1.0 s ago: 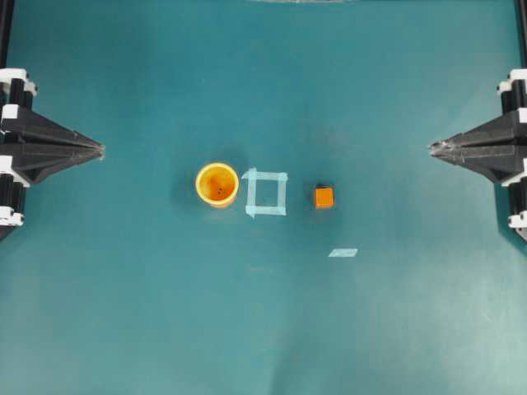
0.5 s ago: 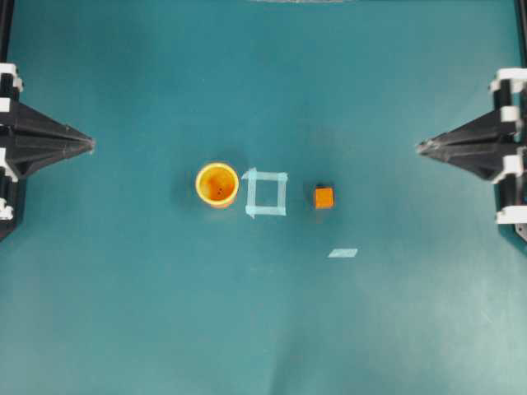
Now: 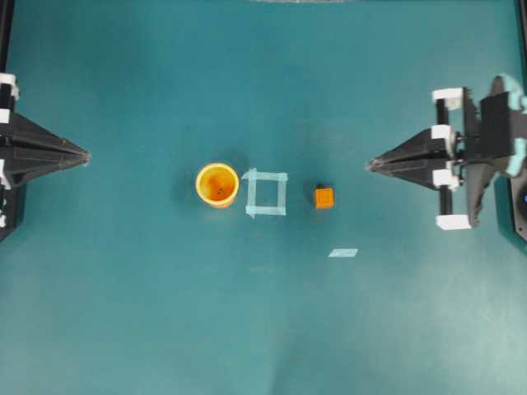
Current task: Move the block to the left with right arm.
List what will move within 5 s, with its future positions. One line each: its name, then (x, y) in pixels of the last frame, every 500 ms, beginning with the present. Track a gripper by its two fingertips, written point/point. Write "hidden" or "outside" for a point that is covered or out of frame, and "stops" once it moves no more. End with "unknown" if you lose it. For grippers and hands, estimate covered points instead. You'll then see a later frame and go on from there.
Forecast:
orange block: (324, 197) (324, 197) (324, 197) (324, 197) (324, 197) (295, 189) (259, 179) (194, 173) (143, 173) (118, 172) (98, 170)
robot's left gripper: (95, 154)/(94, 162) (54, 129)/(49, 176) (34, 127)/(28, 175) (8, 125)/(3, 175) (13, 128)/(7, 177) (9, 128)/(3, 177) (4, 126)/outside outside outside stops
robot's right gripper: (375, 178)/(374, 159) (341, 196)/(340, 154) (314, 208)/(312, 169) (323, 217)/(321, 170) (320, 221)/(318, 175) (309, 213)/(308, 178) (267, 203)/(267, 163) (188, 194)/(189, 152) (137, 190)/(138, 147) (113, 191)/(115, 149) (93, 191)/(95, 149)

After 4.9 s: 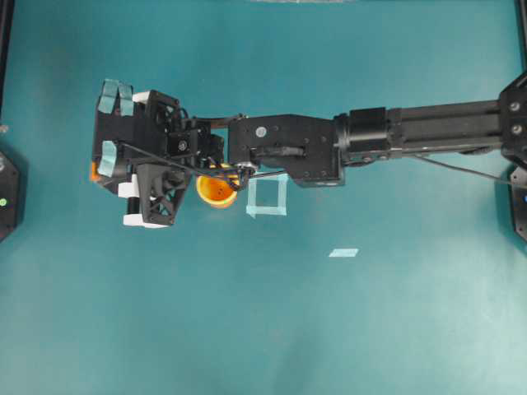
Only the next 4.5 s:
orange block: (100, 171) (84, 166) (79, 163) stops
robot's right gripper: (94, 192)/(97, 149) (79, 188)/(82, 145) (73, 185)/(76, 141) stops

